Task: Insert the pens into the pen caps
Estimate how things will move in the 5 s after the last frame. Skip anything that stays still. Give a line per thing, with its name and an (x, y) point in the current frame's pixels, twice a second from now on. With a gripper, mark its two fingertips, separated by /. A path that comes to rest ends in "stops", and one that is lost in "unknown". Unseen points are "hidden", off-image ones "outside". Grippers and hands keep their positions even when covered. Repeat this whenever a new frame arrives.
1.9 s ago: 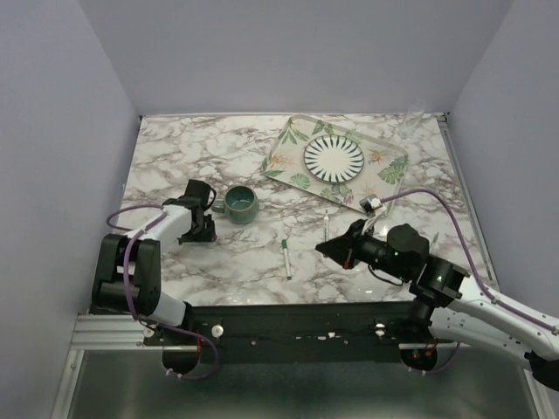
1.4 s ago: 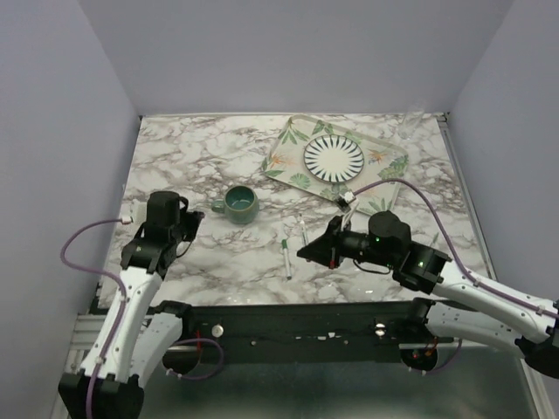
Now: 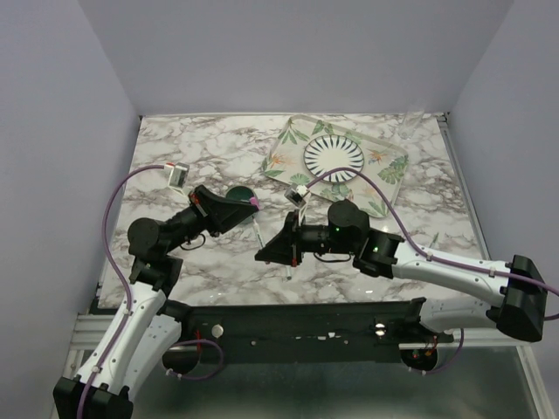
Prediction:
white marker with pink tip: (260, 240) (262, 239) (264, 238) (265, 237) (265, 238) (264, 238) (264, 238) (264, 238) (263, 235) (269, 226) (271, 222)
robot's right gripper: (257, 255)/(257, 255) (259, 252)/(259, 252) (261, 252)/(261, 252) (261, 252)/(261, 252) (260, 253)/(260, 253) (260, 253)/(260, 253) (260, 253)/(260, 253) (260, 253)/(260, 253) (261, 248)/(261, 248) (268, 236)/(268, 236) (268, 230)/(268, 230)

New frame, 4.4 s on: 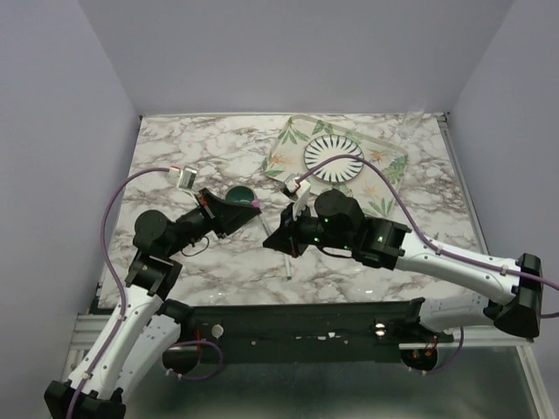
robot's left gripper: (259, 209)/(259, 209) (259, 200)/(263, 208) (257, 187)/(262, 199) (259, 187)/(261, 194) (260, 197)/(260, 198) (257, 196)/(259, 204) (256, 193)/(260, 203) (256, 191)/(260, 200) (256, 191)/(260, 200) (256, 190)/(259, 198) (259, 194)/(259, 194)

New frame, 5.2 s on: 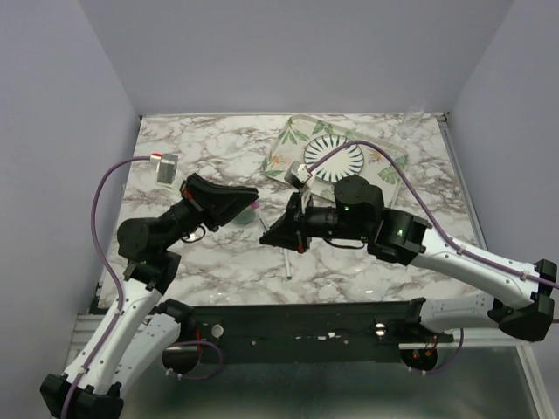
pink pen cap: (254, 203) (250, 194) (252, 190) (257, 184) (261, 180) (265, 183) (268, 189) (271, 186) (288, 171) (307, 210) (305, 239)
white marker with pink tip: (266, 226) (261, 218) (265, 213) (271, 208) (277, 202) (281, 205) (283, 212) (283, 208) (292, 193) (309, 230) (308, 256)
robot's left gripper: (258, 192)/(258, 192) (254, 183)/(254, 183) (253, 178)/(253, 178) (263, 179)/(263, 179) (267, 168)/(267, 168) (272, 169)/(272, 169) (276, 191)/(276, 191) (276, 182)/(276, 182) (276, 162)/(285, 170) (229, 175)/(258, 183) (201, 191)/(234, 195)
robot's right gripper: (262, 234)/(262, 234) (258, 226)/(258, 226) (262, 217)/(262, 217) (270, 217)/(270, 217) (273, 203)/(273, 203) (280, 203)/(280, 203) (283, 229)/(283, 229) (281, 219)/(281, 219) (287, 196)/(287, 196) (308, 248)/(308, 248) (308, 268)/(310, 268)

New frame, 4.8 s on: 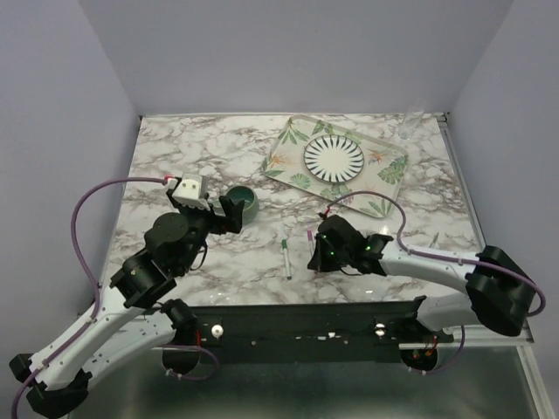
pink pen cap: (309, 236) (300, 244) (292, 244) (287, 244) stops
white marker with pink tip: (312, 253) (301, 260) (294, 260) stops
slim grey-green pen: (429, 250) (429, 250) (429, 250) (429, 250) (429, 250) (429, 250) (427, 249) (432, 238) (393, 224) (346, 223) (339, 227)
robot's left gripper: (210, 193)/(242, 199) (197, 191)/(230, 194) (193, 191)/(226, 193) (204, 194)/(236, 196) (207, 194)/(238, 199) (204, 201)/(235, 207) (200, 203)/(232, 209) (199, 203)/(231, 209) (245, 210)/(269, 224) (298, 220)/(310, 231) (328, 231)/(336, 238)
robot's right gripper: (312, 265)/(312, 265) (303, 268)/(309, 267) (307, 249)/(315, 250) (386, 217)/(394, 225) (428, 233)/(434, 242) (437, 236)/(446, 246) (427, 242)/(434, 249) (432, 242)/(432, 242) (414, 193)/(414, 193) (344, 213)/(344, 213) (343, 212)/(343, 212)

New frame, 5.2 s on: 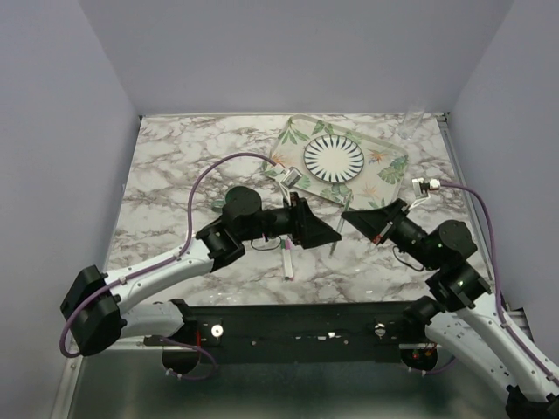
slim grey-green pen: (340, 226) (342, 225) (343, 227) (297, 212) (266, 216) (252, 210) (245, 206) (244, 206) (242, 206) (240, 207) (236, 206)
robot's left gripper: (333, 228)/(341, 235) (341, 229)/(346, 235) (346, 237)/(346, 237) (300, 223)/(300, 223) (270, 223)/(270, 223) (257, 216)/(257, 216) (251, 212)/(251, 212) (249, 211)/(249, 211) (248, 212)/(248, 212) (247, 213)/(247, 213) (242, 212)/(242, 212)
robot's right gripper: (344, 212)/(344, 212) (347, 212)/(347, 212) (352, 212)/(359, 213) (381, 213)/(397, 221) (371, 226)/(386, 216) (380, 230)/(389, 218) (385, 231)/(391, 223) (383, 237)/(387, 228) (383, 246)/(387, 238) (383, 244)/(387, 238) (381, 233)/(381, 233)

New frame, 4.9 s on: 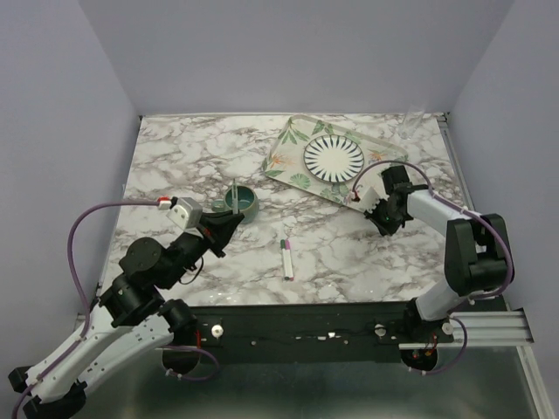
slim grey-green pen: (236, 206) (235, 206) (236, 206) (238, 206) (243, 207) (261, 215) (286, 226) (285, 222) (283, 219) stops
clear pen cap: hidden (384, 230) (384, 230) (384, 230) (384, 230) (349, 214) (283, 186) (289, 181) (295, 178) (293, 183) (293, 184)
robot's left gripper: (242, 212)/(242, 212) (242, 212)/(242, 212) (243, 213)/(243, 213) (245, 213)/(245, 213) (244, 213)/(244, 213) (275, 225)/(275, 225) (288, 236)/(288, 236) (287, 230)/(287, 230) stops
robot's right gripper: (382, 233)/(382, 233) (375, 226)/(375, 226) (387, 232)/(396, 228) (390, 240)/(400, 237) (394, 239)/(394, 239) (353, 174)/(353, 174) (284, 183)/(284, 183) (300, 171)/(300, 171) (297, 174)/(297, 174) (296, 179)/(296, 179) (296, 179)/(296, 179)

